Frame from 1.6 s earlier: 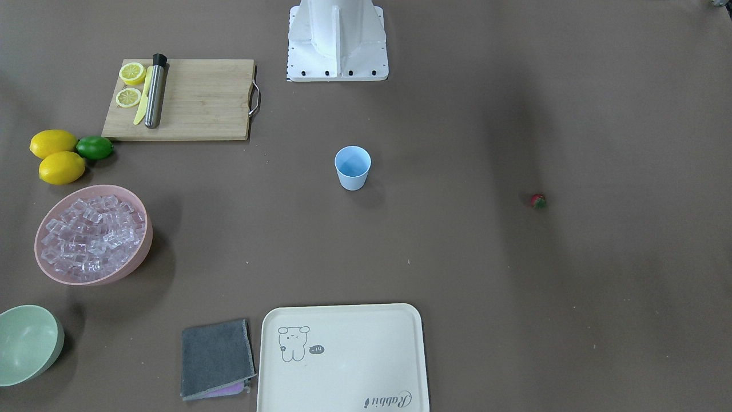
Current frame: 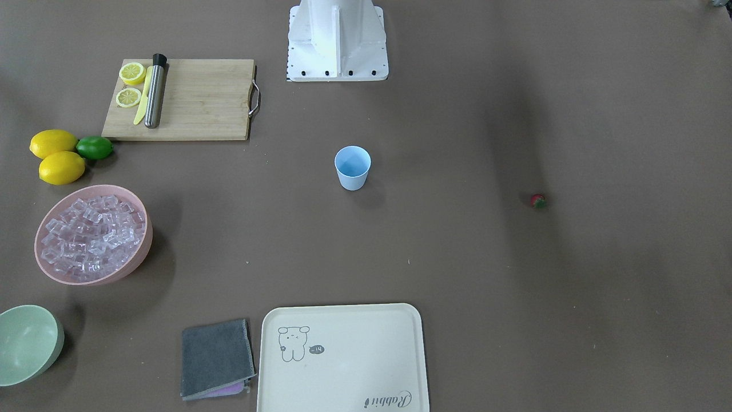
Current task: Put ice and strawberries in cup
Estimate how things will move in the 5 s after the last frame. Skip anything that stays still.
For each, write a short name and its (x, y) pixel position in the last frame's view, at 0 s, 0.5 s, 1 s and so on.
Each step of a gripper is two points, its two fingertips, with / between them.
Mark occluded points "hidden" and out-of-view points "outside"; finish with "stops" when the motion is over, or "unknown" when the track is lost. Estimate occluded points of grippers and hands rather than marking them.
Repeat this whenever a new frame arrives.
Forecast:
robot's right gripper: outside outside outside outside outside outside outside outside (47, 212)/outside (102, 234)/(59, 238) (104, 241)/(70, 237)

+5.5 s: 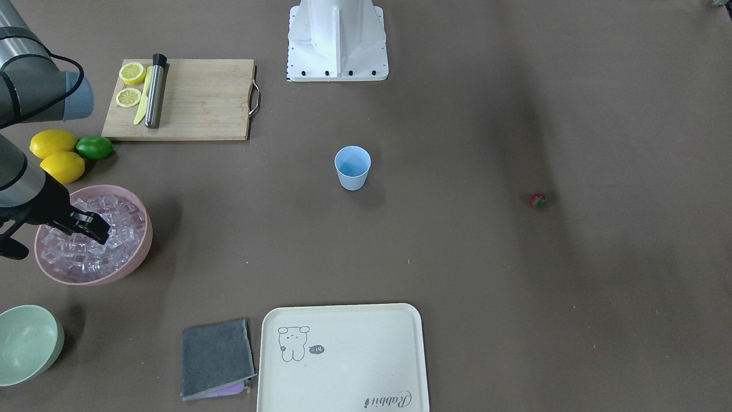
clear ice cube: (121, 236) (122, 236) (124, 237) (123, 236) (123, 236) (150, 224) (206, 201) (263, 178) (309, 160) (338, 149) (356, 143)
robot's right gripper: (105, 239)/(74, 230) (122, 235)/(94, 226) (123, 235)/(97, 227) (124, 235)/(99, 228) (122, 236)/(99, 228) (119, 235)/(108, 232) (117, 229)/(107, 227) (227, 197)/(215, 197) (329, 143)/(318, 145) (356, 135)/(346, 136) (361, 144)/(351, 145)

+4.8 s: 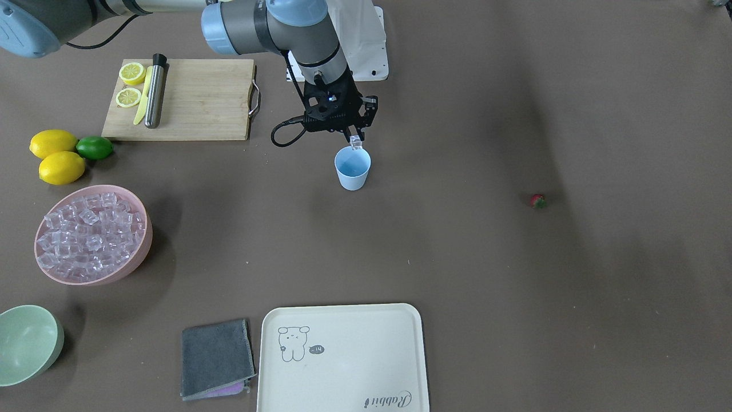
robot's right gripper: (361, 140)/(351, 141) (360, 152)/(343, 153) (370, 146)/(330, 149) (323, 148)/(277, 149) (234, 184)/(184, 190) (175, 200)/(122, 208) (140, 212)/(86, 220) (94, 231)/(36, 239) (82, 248)/(36, 255) (78, 245)/(33, 251) (74, 242)/(21, 248)

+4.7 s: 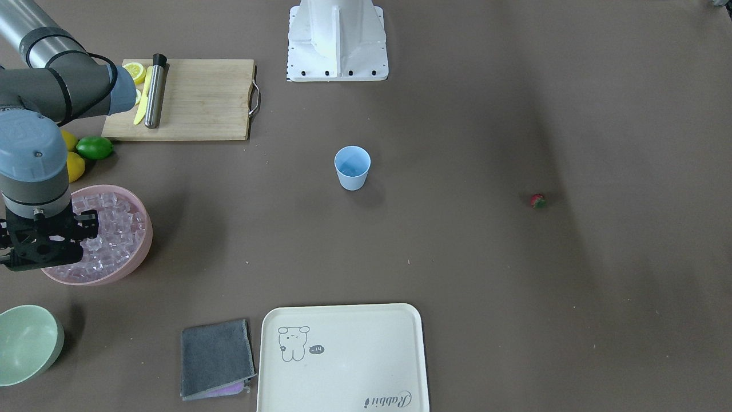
robot's right gripper: (76, 244)/(28, 250) (76, 241)/(23, 247) (92, 237)/(42, 243) (91, 235)/(43, 241) (86, 236)/(44, 241) (79, 237)/(47, 241) (72, 227)/(42, 229) (83, 221)/(52, 224) (87, 221)/(56, 224) (82, 228)/(45, 231) (85, 235)/(44, 239)

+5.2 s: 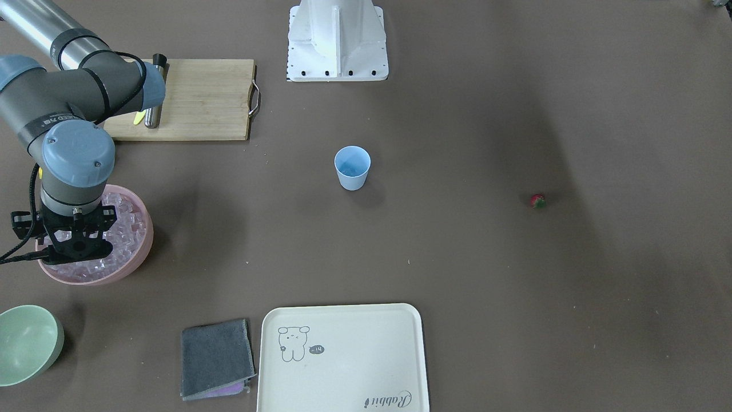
clear ice cube: hidden hidden hidden hidden hidden hidden (158, 185) (226, 163) (319, 137) (341, 144) (347, 157)
robot's right gripper: (83, 234)/(42, 238) (80, 233)/(40, 237) (81, 232)/(46, 236) (80, 232)/(45, 236) (69, 234)/(54, 236) (62, 233)/(47, 235) (106, 198)/(90, 200) (248, 161)/(236, 164) (331, 130)/(320, 132) (349, 143)/(338, 144) (359, 157)/(348, 157)

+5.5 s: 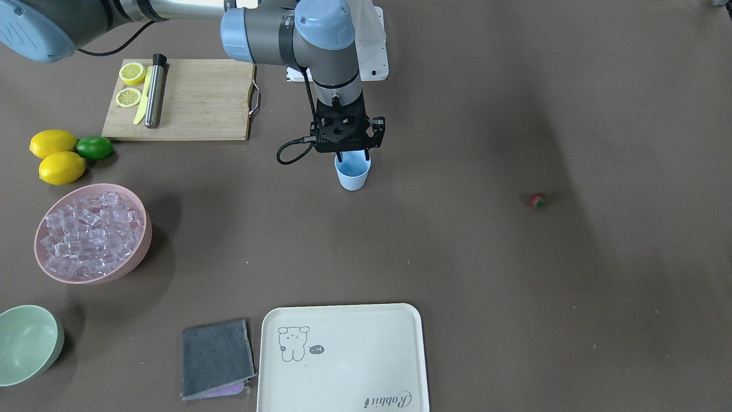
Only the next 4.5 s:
robot's right gripper: (365, 159)/(342, 160) (354, 157)/(310, 160) (251, 191)/(200, 197) (156, 220)/(98, 234) (100, 241)/(37, 257) (84, 249)/(26, 260) (84, 249)/(44, 255) (84, 242)/(44, 248) (82, 242)/(55, 247) (68, 245)/(53, 247)

